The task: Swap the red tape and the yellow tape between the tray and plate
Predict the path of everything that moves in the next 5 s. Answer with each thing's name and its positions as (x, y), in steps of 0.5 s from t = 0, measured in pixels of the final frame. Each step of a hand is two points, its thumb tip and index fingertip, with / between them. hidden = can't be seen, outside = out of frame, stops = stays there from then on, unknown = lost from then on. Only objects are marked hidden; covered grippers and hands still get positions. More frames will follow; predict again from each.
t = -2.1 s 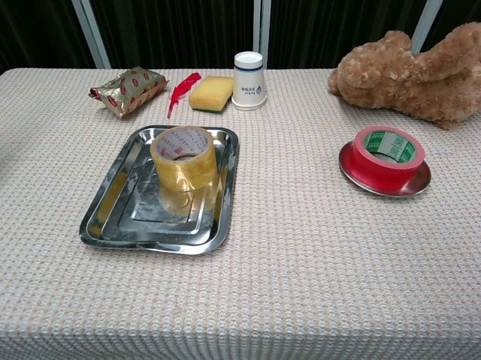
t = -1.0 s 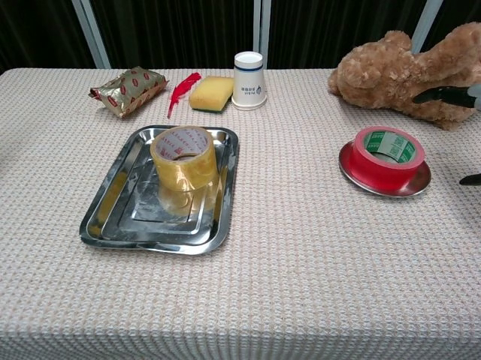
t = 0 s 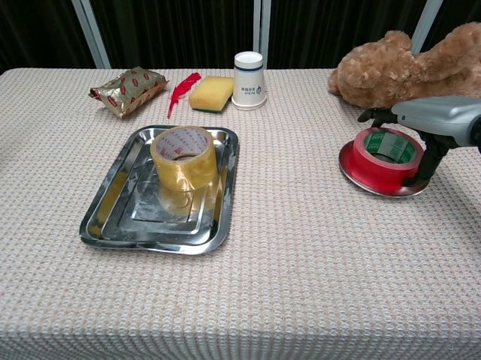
red tape roll: (386, 159) (380, 130) (307, 159) (286, 187) (280, 195) stops
yellow tape roll: (184, 158) (184, 158) (184, 158) (184, 158) (184, 158) (184, 158) (184, 158) (184, 158) (193, 139) (260, 115) (283, 119)
left robot hand: outside outside outside outside outside (81, 150)/(118, 59) (163, 174)/(204, 101) (167, 187)/(210, 122) (183, 161)/(219, 110) (248, 136)/(286, 87) (269, 138)/(308, 80)
right robot hand: (403, 183)/(359, 120) (396, 157)/(355, 97) (330, 188)/(276, 122) (317, 207)/(258, 141) (328, 200)/(265, 121) outside outside outside outside outside outside

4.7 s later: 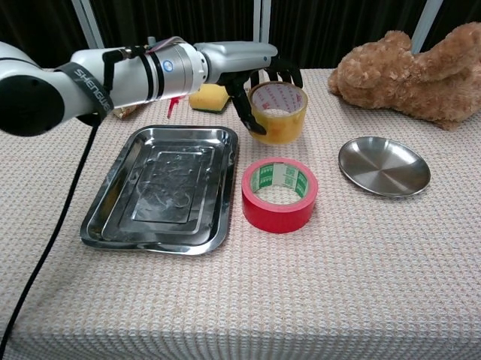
red tape roll: (280, 195) (280, 195) (280, 195) (280, 195) (280, 195) (280, 195) (280, 196) (259, 166) (186, 156) (168, 163) (171, 164)
yellow tape roll: (277, 112) (287, 124) stops
left robot hand: (265, 133)/(301, 86) (271, 142)/(313, 76) (236, 174)/(296, 100) (209, 204)/(284, 130) (226, 213)/(311, 159) (242, 212)/(328, 173) (245, 214)/(325, 182) (228, 189)/(302, 150) (159, 181)/(226, 137) (121, 184)/(189, 125) outside

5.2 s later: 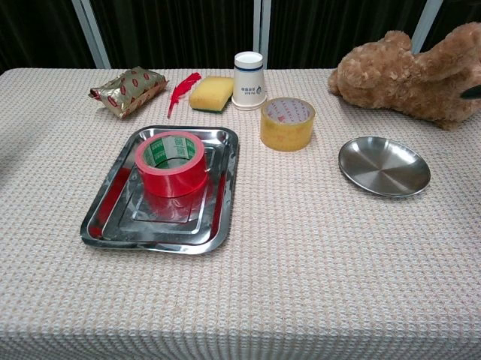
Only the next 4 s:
yellow tape roll: (287, 124) (287, 124) (287, 124) (290, 121) (327, 107) (378, 140) (391, 153) stops
right robot hand: (479, 176)/(461, 95) (349, 124)/(309, 49) (304, 147)/(271, 88) (295, 139)/(268, 84) (335, 131)/(302, 63) (387, 164)/(350, 95) (415, 176)/(371, 99) (452, 152)/(414, 57) outside

